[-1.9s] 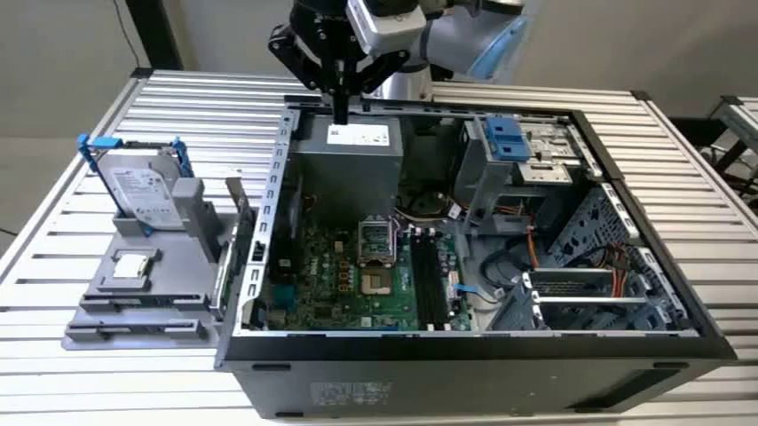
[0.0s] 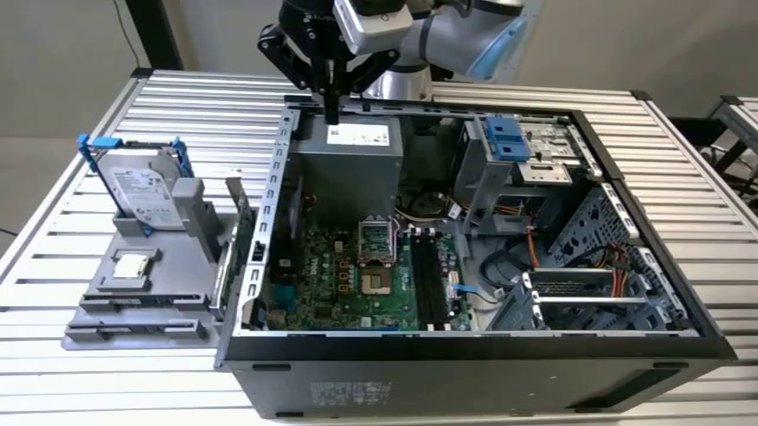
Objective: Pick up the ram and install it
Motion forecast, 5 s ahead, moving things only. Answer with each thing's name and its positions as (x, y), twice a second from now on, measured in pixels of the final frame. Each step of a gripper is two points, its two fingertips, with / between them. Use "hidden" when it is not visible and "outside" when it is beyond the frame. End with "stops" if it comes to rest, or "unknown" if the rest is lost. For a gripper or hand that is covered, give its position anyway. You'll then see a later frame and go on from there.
gripper: (333, 119)/(333, 119) (330, 119)/(330, 119) (326, 118)/(326, 118) (322, 118)/(322, 118) (316, 118)/(316, 118) (308, 118)/(308, 118) (300, 117)/(300, 117) (291, 117)/(291, 117) (282, 117)/(282, 117) (273, 116)/(273, 116) (265, 116)/(265, 116)

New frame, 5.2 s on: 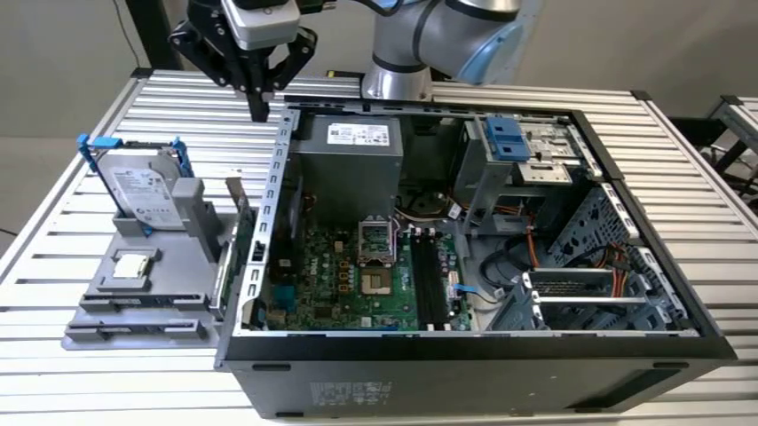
gripper: (262, 115)/(262, 115) (253, 115)/(253, 115) (243, 115)/(243, 115) (234, 114)/(234, 114) (225, 114)/(225, 114) (215, 113)/(215, 113) (206, 113)/(206, 113) (196, 112)/(196, 112) (186, 112)/(186, 112) (176, 112)/(176, 112) (164, 111)/(164, 111)

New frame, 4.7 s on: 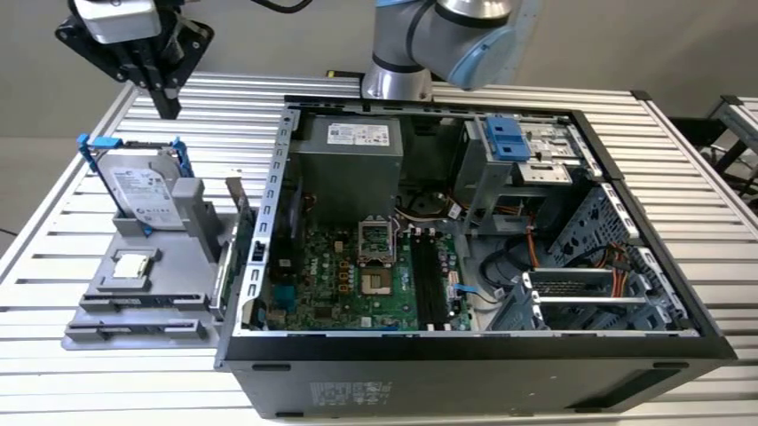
gripper: (171, 111)/(171, 111) (160, 111)/(160, 111) (148, 111)/(148, 111) (137, 110)/(137, 110) (127, 110)/(127, 110) (116, 109)/(116, 109) (107, 109)/(107, 109) (101, 109)/(101, 109) stops

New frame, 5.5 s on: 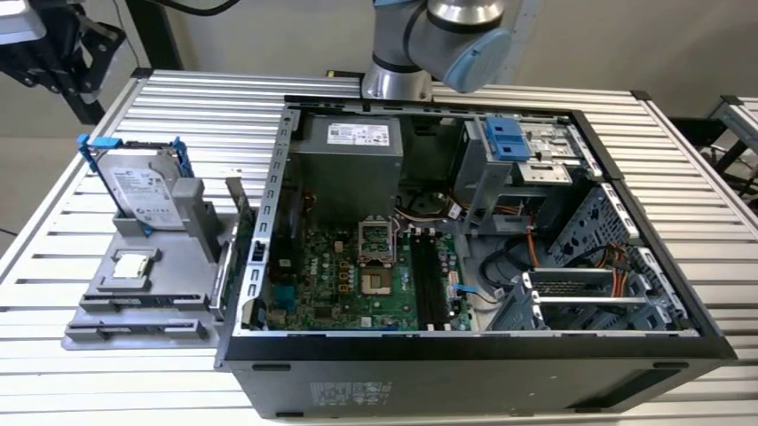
gripper: (94, 117)/(94, 117) (91, 121)/(91, 121) (88, 125)/(88, 125) (83, 132)/(83, 132) (78, 140)/(78, 140) (72, 149)/(72, 149) (66, 157)/(66, 157) (60, 166)/(60, 166) (55, 174)/(55, 174) (49, 182)/(49, 182) (44, 190)/(44, 190)

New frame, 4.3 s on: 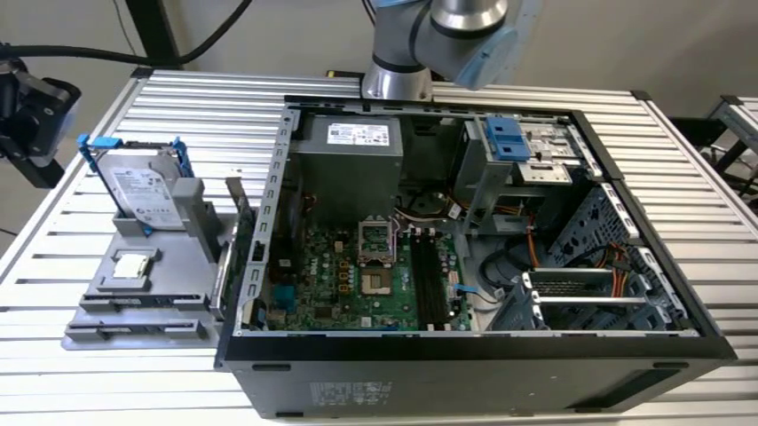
gripper: (51, 179)/(51, 179) (46, 187)/(46, 187) (40, 195)/(40, 195) stops

